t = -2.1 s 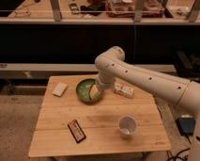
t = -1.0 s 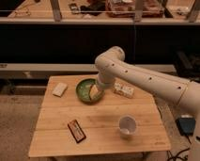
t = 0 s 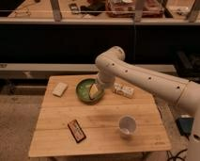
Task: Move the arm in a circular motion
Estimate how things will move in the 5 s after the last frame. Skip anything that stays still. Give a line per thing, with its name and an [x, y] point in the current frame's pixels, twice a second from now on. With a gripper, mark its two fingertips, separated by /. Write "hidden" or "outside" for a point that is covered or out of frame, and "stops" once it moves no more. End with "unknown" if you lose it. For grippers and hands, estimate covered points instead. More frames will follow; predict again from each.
robot's right gripper: [110, 90]/[92, 97] [104, 85]/[88, 90] [127, 70]/[112, 77] [142, 76]/[123, 81] [139, 101]/[116, 104] [110, 108]/[89, 115] [89, 91]/[73, 100] [114, 71]/[99, 79] [144, 77]/[124, 83] [140, 103]/[116, 108] [104, 114]/[81, 125]

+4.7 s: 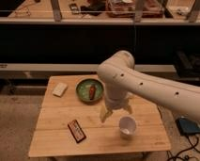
robot's right gripper: [129, 112]/[105, 120] [89, 109]/[68, 121] [94, 82]/[81, 92] [121, 61]/[107, 70] [151, 62]/[132, 70] [153, 95]/[127, 100] [114, 113]/[87, 117] [83, 98]/[64, 105] [107, 73]/[93, 83] [136, 61]/[120, 72] [147, 83]/[125, 88]

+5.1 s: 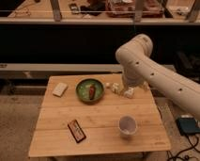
robot's right gripper: [144, 90]/[121, 94] [117, 113]/[92, 119] [92, 103]/[73, 111] [97, 80]/[83, 90] [116, 74]/[101, 83] [140, 93]/[120, 100] [140, 94]/[120, 100] [139, 94]/[118, 100] [140, 94]/[119, 100] [141, 95]/[120, 99] [142, 98]/[120, 102]

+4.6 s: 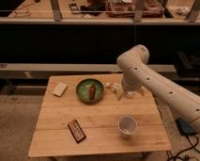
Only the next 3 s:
robot's right gripper: [141, 95]/[120, 99] [143, 100]/[120, 104] [135, 115]/[110, 124] [104, 116]/[82, 128] [98, 101]/[80, 116] [95, 90]/[78, 101] [112, 79]/[95, 88]

